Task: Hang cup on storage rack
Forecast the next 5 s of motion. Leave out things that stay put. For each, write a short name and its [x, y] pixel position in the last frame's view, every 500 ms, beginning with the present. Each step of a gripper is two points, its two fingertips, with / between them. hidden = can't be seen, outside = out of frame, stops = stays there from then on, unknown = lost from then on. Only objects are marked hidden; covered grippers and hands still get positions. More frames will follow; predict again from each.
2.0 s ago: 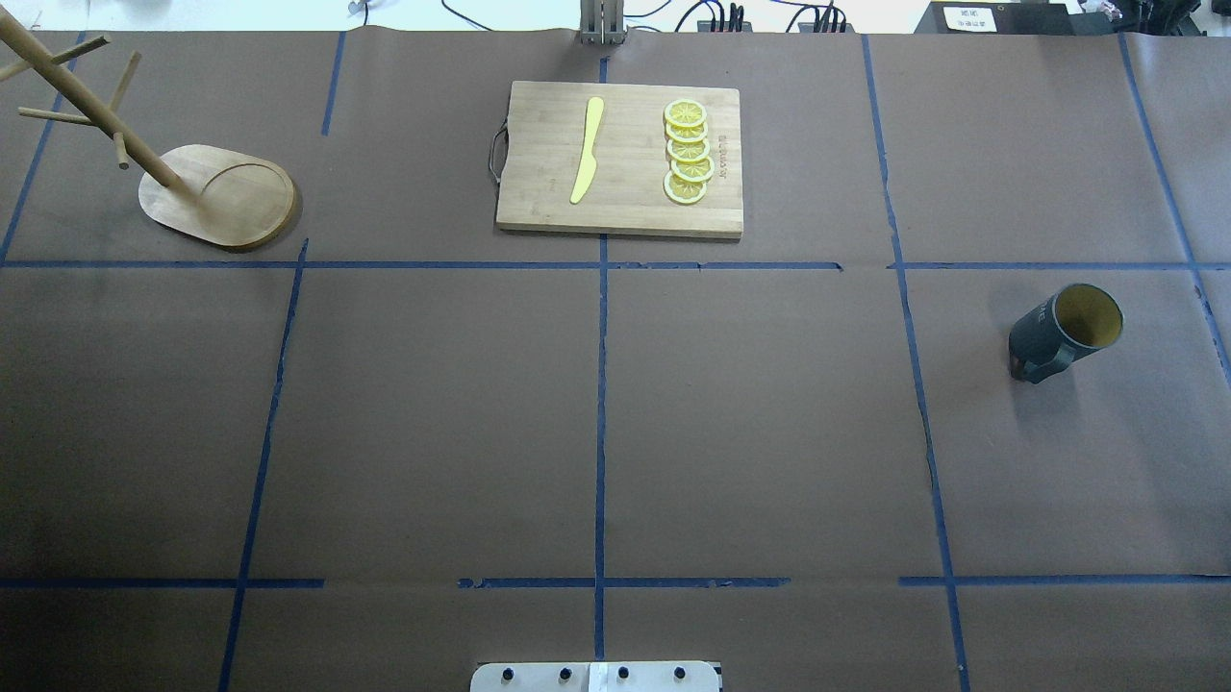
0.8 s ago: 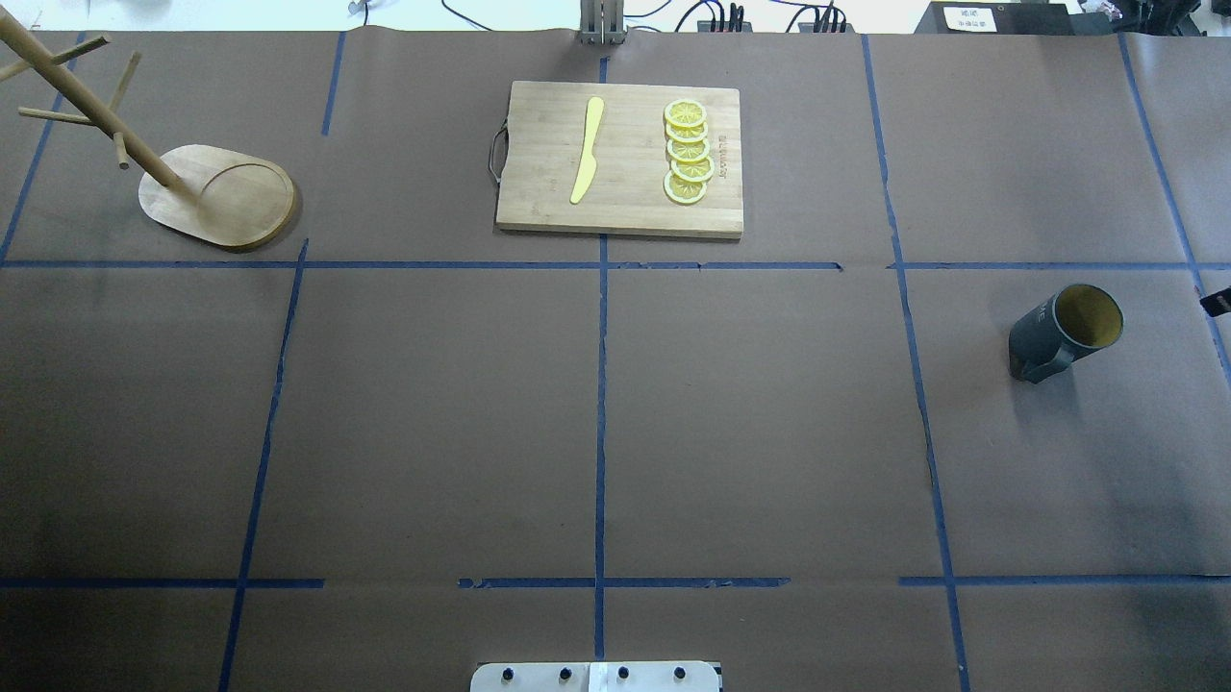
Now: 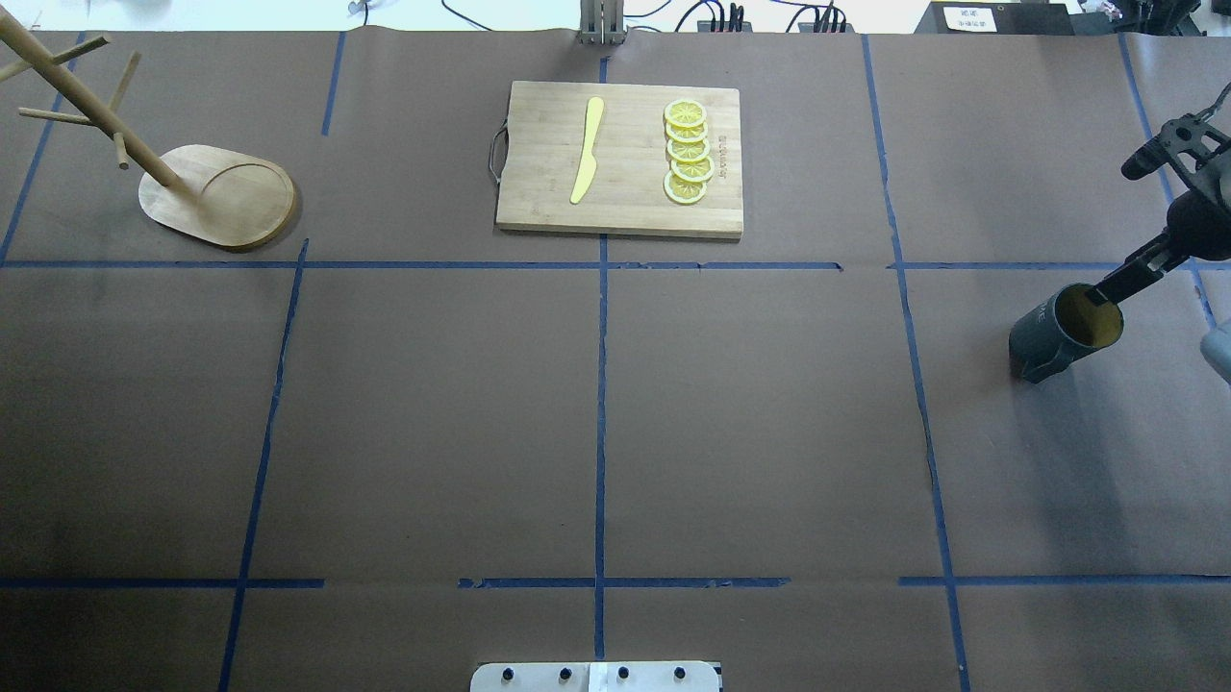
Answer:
dark teal mug: [1066, 333] [1066, 333] [1065, 332] [1046, 306] [952, 274] [852, 242] [706, 306] [594, 361] [585, 376] stops
robot's right gripper: [1091, 300]/[1139, 262] [1069, 332]/[1114, 296] [1055, 327]/[1081, 306] [1063, 300]/[1065, 299] [1000, 237]/[1002, 236] [876, 230]/[879, 229] [719, 307]/[722, 306] [622, 363]/[625, 362] [608, 378]/[627, 373] [587, 338]/[662, 324] [733, 221]/[811, 207]

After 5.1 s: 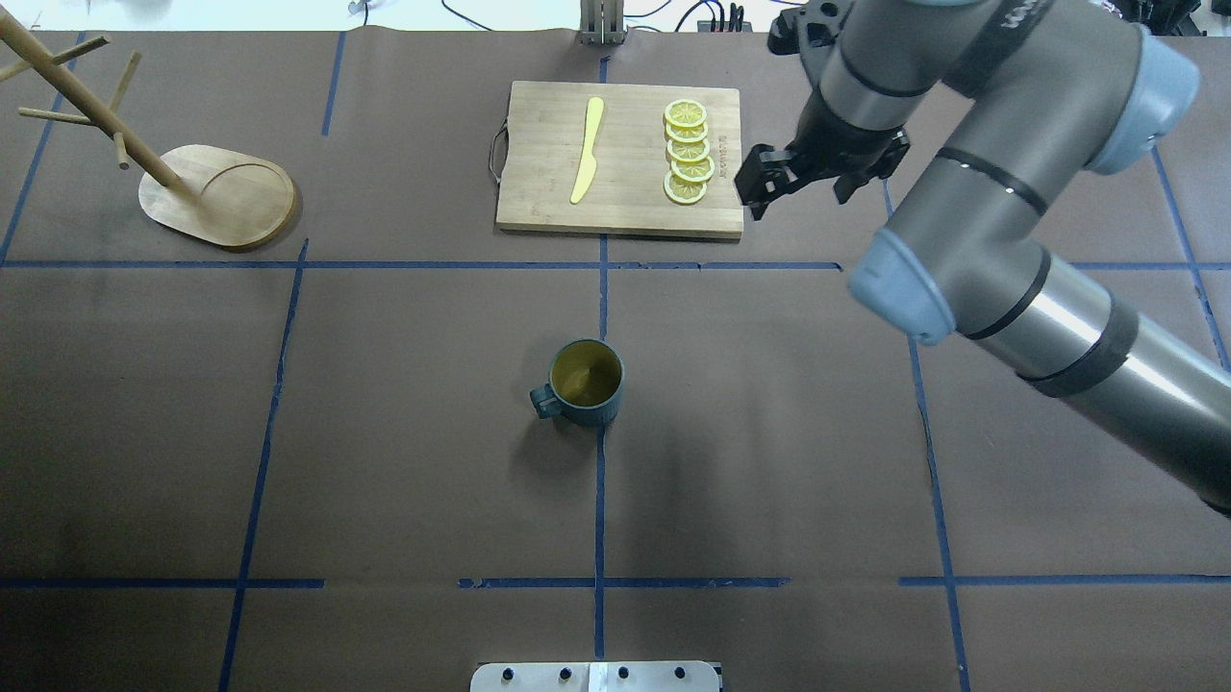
robot's left gripper: outside outside outside outside [67, 197]/[108, 252] [267, 223]/[299, 283] [432, 296]/[458, 360] [508, 352]/[533, 416] [527, 368]/[553, 431] [543, 385]/[565, 439] [559, 392]/[566, 405]
robot's right gripper: [756, 214]/[833, 199] [977, 171]/[1046, 148] [1217, 211]/outside outside outside outside outside stops

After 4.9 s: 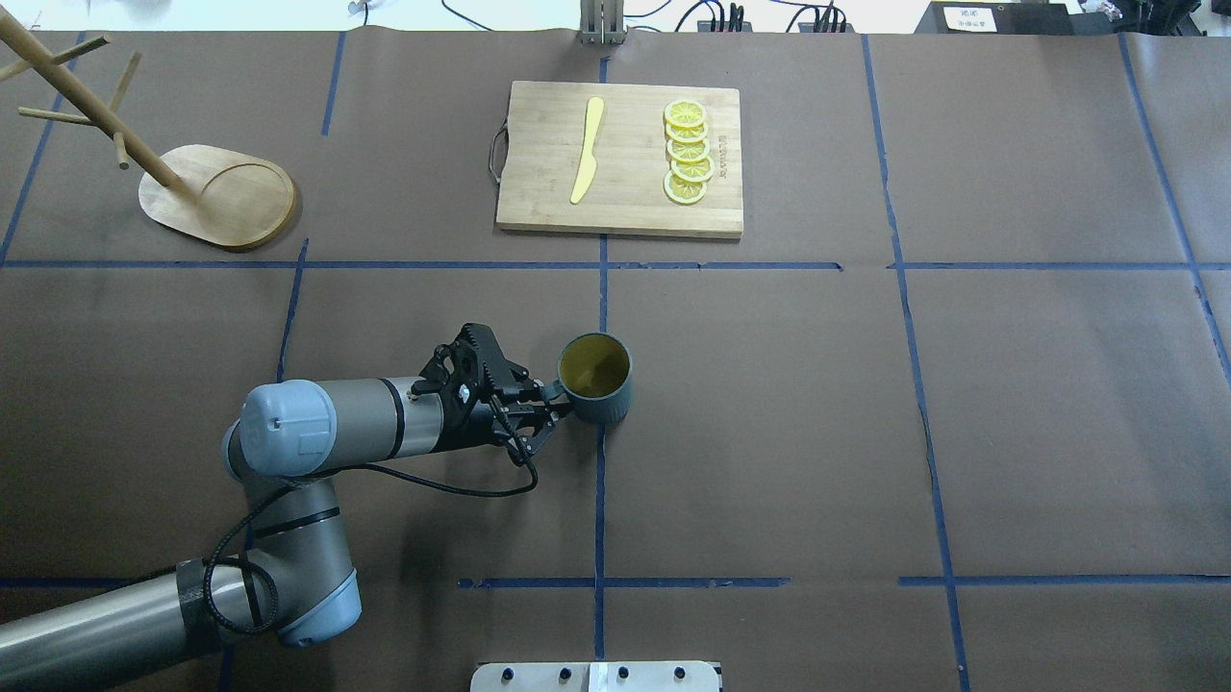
dark teal mug: [594, 379] [584, 325] [552, 239] [498, 159] [432, 89] [341, 38] [256, 8] [195, 19] [152, 27] [131, 36] [121, 48]
robot's left gripper: [558, 393]/[566, 411] [557, 351]/[566, 363] [535, 283]/[546, 286] [502, 211]/[508, 202] [442, 106]/[437, 87] [341, 7]/outside [246, 5]/outside [182, 15]/outside [144, 32]/[126, 14] [116, 36]/[97, 19] [102, 63]/[83, 47]

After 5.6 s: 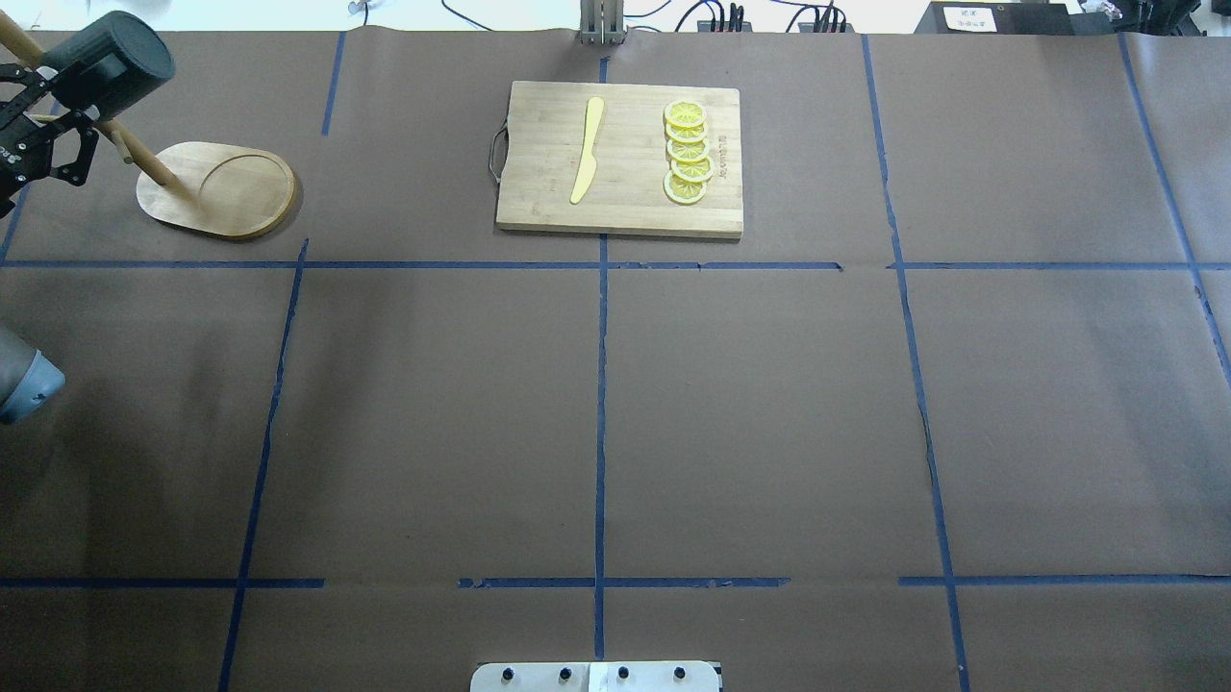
robot's left gripper: [109, 85]/[86, 64] [125, 116]/[52, 49] [79, 133]/outside [2, 175]/outside [4, 192]/outside outside outside outside outside outside outside

